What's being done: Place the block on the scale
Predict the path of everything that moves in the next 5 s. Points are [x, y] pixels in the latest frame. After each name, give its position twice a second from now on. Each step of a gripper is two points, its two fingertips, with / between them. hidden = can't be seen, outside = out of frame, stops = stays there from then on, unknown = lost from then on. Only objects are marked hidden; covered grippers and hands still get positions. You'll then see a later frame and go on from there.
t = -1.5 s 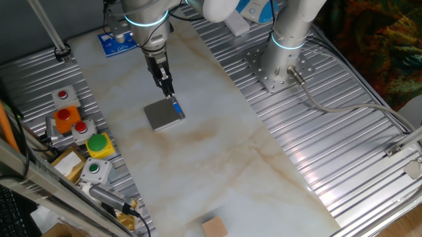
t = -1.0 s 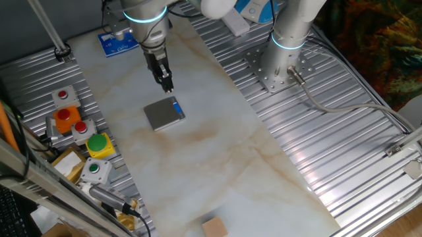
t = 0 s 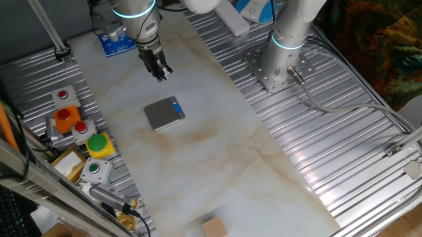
gripper: [162, 82]/[162, 81] [162, 84]/[162, 84] [167, 108]/[167, 108] [171, 138]/[171, 138] [172, 140]/[172, 140] [171, 140]/[171, 140] [171, 140]/[171, 140] [171, 140]/[171, 140] [171, 140]/[171, 140] [172, 140]/[172, 140] [173, 144]/[173, 144]

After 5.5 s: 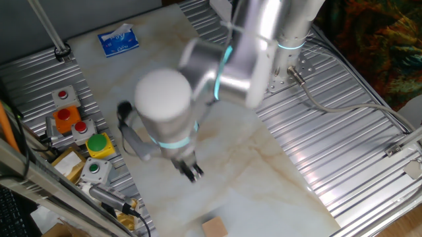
gripper: [188, 172]/[188, 172] [207, 201]/[207, 201] [212, 205]/[212, 205] [210, 215]/[210, 215] [208, 219]/[208, 219] [208, 221]/[208, 221] [208, 219]/[208, 219] stops

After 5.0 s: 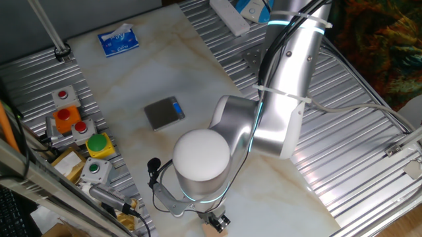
gripper: [211, 219]/[211, 219] [220, 216]/[220, 216] [223, 217]/[223, 217] [223, 222]/[217, 213] [223, 232]/[209, 211] outside/[206, 212] outside/[206, 214] outside/[207, 215] outside/[208, 221] stops

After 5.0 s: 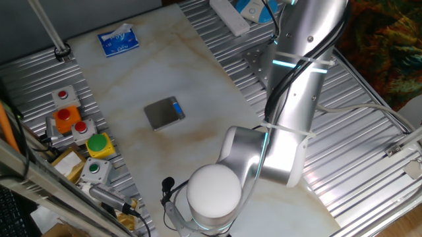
gripper: outside/[207, 221] outside/[209, 223] [218, 227]/[206, 212] [218, 230]/[205, 215] [220, 233]/[203, 213] [220, 234]/[204, 214] outside/[202, 223] [220, 236]/[203, 216] [228, 234]/[210, 215] outside/[211, 219] outside/[210, 222]

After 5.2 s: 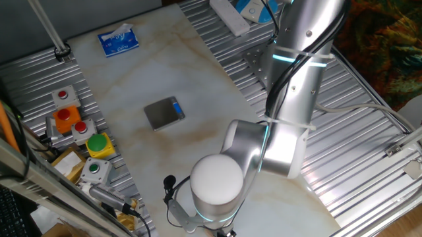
gripper: outside/[210, 222] outside/[212, 224] [223, 232]/[209, 218] [219, 226]/[205, 213] [219, 226]/[205, 212] [217, 228]/[206, 211] [217, 227]/[206, 211] stops

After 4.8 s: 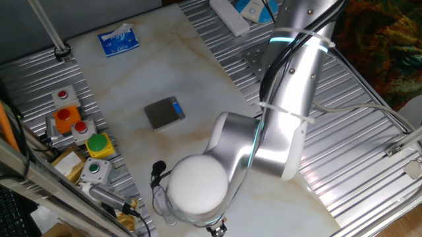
tan wooden block: [216, 223] [215, 223] [215, 222] [216, 222] [215, 221] [215, 218] [216, 214] [218, 204] [217, 189] [204, 165] [194, 142]
gripper: [217, 227]/[208, 210] [217, 227]/[208, 209] [217, 227]/[209, 209] [217, 226]/[209, 208] [217, 227]/[209, 209] [217, 221]/[209, 204] [218, 220]/[209, 203] [221, 207]/[211, 191] [218, 193]/[208, 178] [205, 175]/[194, 161] [197, 147]/[187, 134]

